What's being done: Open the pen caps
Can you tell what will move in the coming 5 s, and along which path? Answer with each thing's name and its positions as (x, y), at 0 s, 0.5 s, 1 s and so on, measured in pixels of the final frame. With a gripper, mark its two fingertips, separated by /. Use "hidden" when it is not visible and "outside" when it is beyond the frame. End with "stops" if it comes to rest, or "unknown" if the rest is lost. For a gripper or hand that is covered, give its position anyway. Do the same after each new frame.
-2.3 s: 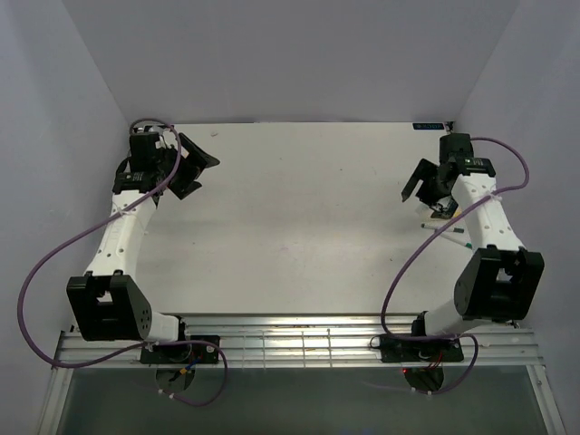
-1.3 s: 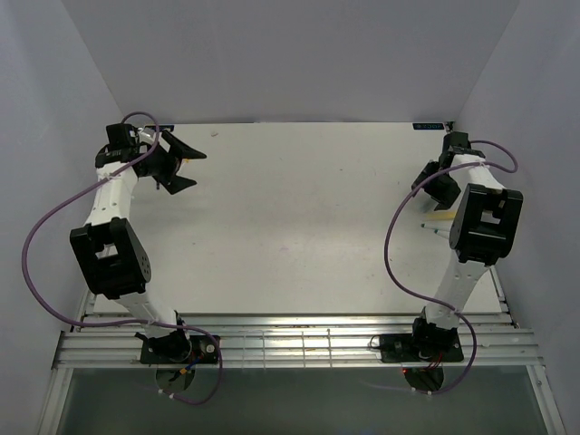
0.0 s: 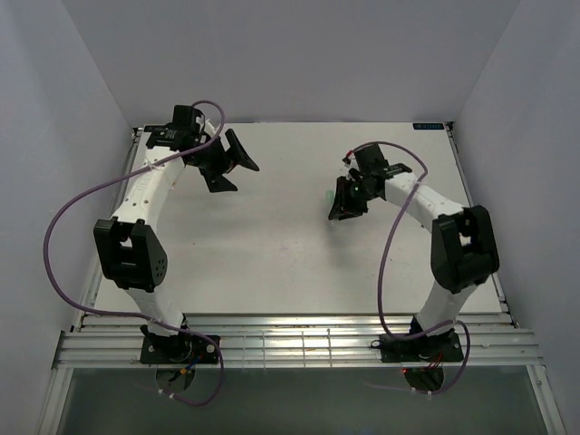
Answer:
pale green highlighter body: (332, 211) (336, 227) (321, 235) (309, 232) (303, 227) (299, 226) (294, 226) (299, 230) (314, 241) (324, 233) (334, 224)
pale green highlighter cap: (330, 196) (330, 208) (312, 214) (300, 211) (295, 208) (292, 208) (287, 208) (273, 198) (274, 200) (269, 221) (263, 243)
robot's left gripper: (238, 188)/(258, 170) (262, 213)/(291, 205) (272, 221)/(295, 209) (290, 213)/(307, 203) (298, 213)/(304, 210) (296, 212)/(301, 209) (291, 210)/(295, 207) (279, 200)/(283, 196) (280, 202)/(285, 199) (285, 215)/(290, 213) (267, 243)/(272, 242)
robot's right gripper: (332, 217)/(337, 218) (333, 233)/(337, 233) (317, 241)/(321, 241) (306, 236)/(309, 236) (299, 229)/(302, 229) (296, 230)/(300, 230) (290, 231)/(294, 230) (298, 236)/(303, 235) (312, 248)/(317, 247) (326, 252)/(331, 251) (337, 240)/(342, 240)

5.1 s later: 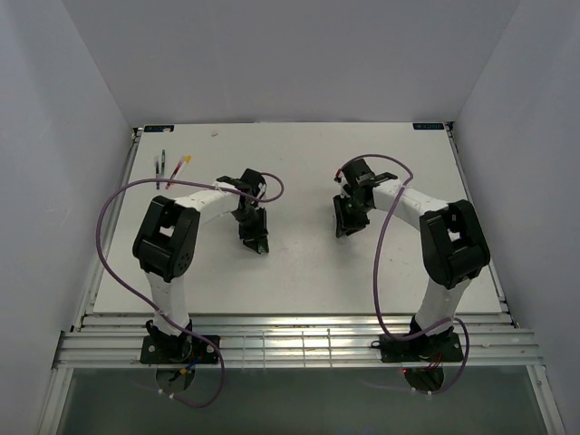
pale green highlighter body: (337, 222) (328, 219) (324, 217) (332, 227) (361, 255) (380, 260) (383, 266) stops
pale green highlighter cap: (262, 248) (266, 231) (267, 225) (269, 237) (270, 260) (254, 256) stops
robot's left gripper: (262, 251)/(267, 250) (266, 228)/(271, 227) (268, 226)/(272, 226) (270, 237)/(275, 236) (269, 257)/(274, 256) (248, 258)/(256, 255) (245, 256)/(257, 251) (243, 232)/(257, 229) (247, 241)/(260, 238) stops
robot's right gripper: (339, 235)/(344, 235) (327, 229)/(332, 229) (322, 223)/(327, 224) (326, 230)/(331, 230) (364, 269)/(369, 269) (380, 271)/(387, 273) (368, 250)/(391, 255) (393, 206)/(415, 218) (433, 201)/(450, 216) (433, 203)/(448, 217) (426, 216)/(439, 228)

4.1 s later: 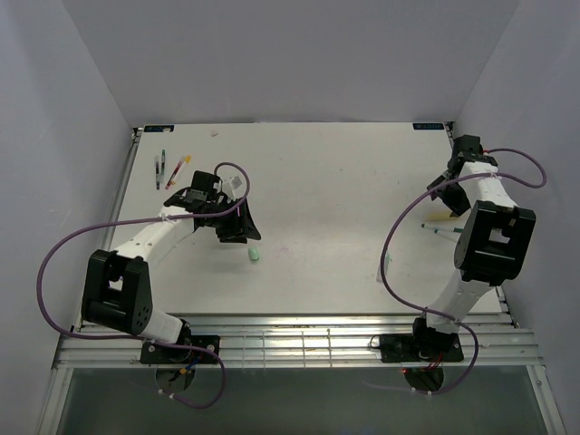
yellow highlighter body: (440, 216) (440, 216) (436, 213) (429, 208) (331, 192) (302, 208) (279, 217) (273, 220) (272, 221) (273, 224) (309, 235)
yellow highlighter cap: (455, 215) (455, 215) (455, 215) hidden (328, 179) (296, 193) (270, 203) (264, 207) (263, 208) (262, 211) (256, 224)
robot's left gripper: (247, 240)/(260, 237) (247, 242)/(260, 238) (245, 241)/(259, 237) (246, 237)/(259, 233) (253, 206)/(265, 200) (264, 208)/(275, 198) (266, 210)/(274, 201) (268, 209)/(272, 206) (269, 209)/(272, 206) (265, 211)/(267, 207) (237, 192)/(239, 188)
robot's right gripper: (435, 201)/(452, 215) (431, 205)/(446, 218) (426, 216)/(438, 228) (420, 210)/(425, 214) (329, 200)/(335, 200) (287, 230)/(292, 229) (276, 225)/(280, 225) (272, 228)/(277, 227) (267, 224)/(274, 223) (269, 229)/(274, 228) (299, 245)/(304, 244)

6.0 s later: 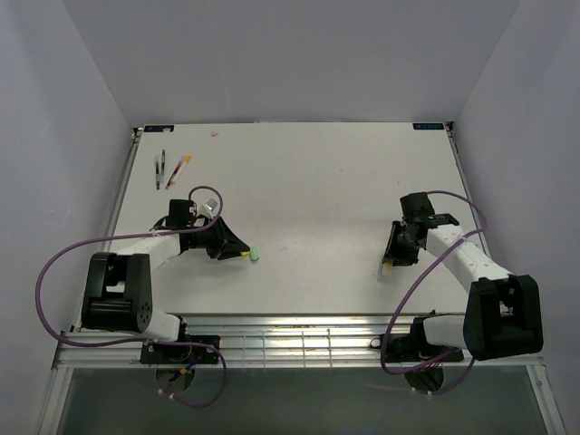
robot's left gripper: (246, 252)/(249, 249) (248, 258)/(250, 254) (247, 260)/(249, 257) (245, 259)/(251, 252) (243, 259)/(250, 250) (237, 244)/(246, 237) stops
robot's right gripper: (385, 261)/(392, 263) (393, 265)/(400, 267) (394, 267)/(400, 269) (390, 266)/(396, 268) (387, 265)/(396, 269) (401, 215)/(415, 222) (431, 220)/(440, 230) (441, 223)/(449, 232) (445, 226)/(452, 233) (445, 228)/(451, 234) (442, 232)/(448, 237)

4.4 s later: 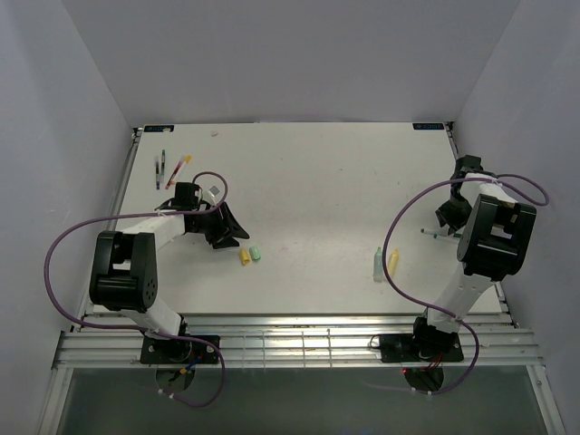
white marker body with dark green end: (440, 234) (439, 235) (431, 221) (392, 211) (319, 211) (286, 227) (281, 228) (275, 227) stops
dark green marker cap: (459, 236) (458, 236) hidden hidden (311, 194) (274, 211) (268, 213) (265, 213) stops
robot's left gripper: (239, 243)/(249, 236) (239, 244)/(248, 237) (239, 240)/(248, 233) (240, 221)/(249, 214) (261, 213)/(268, 203) (269, 215)/(276, 205) (270, 215)/(276, 207) (272, 214)/(274, 210) (271, 216)/(273, 214) (271, 215)/(273, 213) (268, 213)/(270, 210)
robot's right gripper: (445, 228)/(451, 234) (443, 232)/(448, 237) (433, 220)/(434, 222) (395, 201)/(397, 202) (309, 211)/(310, 211) (281, 222)/(282, 222) (274, 225)/(275, 225) (269, 220)/(270, 219) (269, 223)/(271, 222) (266, 227)/(272, 226) (268, 230)/(269, 230)

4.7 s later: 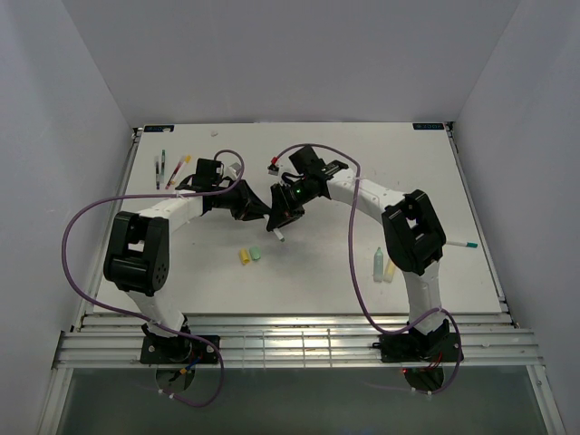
white marker body with dark green end: (273, 227) (273, 227) (279, 230) (304, 237) (361, 227) (403, 248) (411, 258) (407, 263) (402, 266) stops
dark green marker cap: (264, 213) (262, 211) hidden hidden hidden hidden (237, 263) (240, 262) stops
robot's left gripper: (271, 214)/(272, 212) (267, 213)/(268, 211) (265, 213)/(266, 211) (239, 199)/(240, 197) (236, 231)/(237, 229) (235, 251)/(237, 250) (239, 262)/(240, 260) (240, 263)/(242, 260) (239, 261)/(244, 255) (238, 253)/(243, 247) (237, 247)/(243, 241)
robot's right gripper: (268, 229)/(269, 229) (267, 231)/(269, 231) (270, 232)/(271, 231) (298, 240)/(300, 240) (352, 226)/(354, 226) (402, 254)/(404, 255) (407, 264)/(409, 265) (404, 268)/(406, 269) (400, 254)/(410, 259) (424, 223)/(438, 237) (436, 231)/(449, 245)

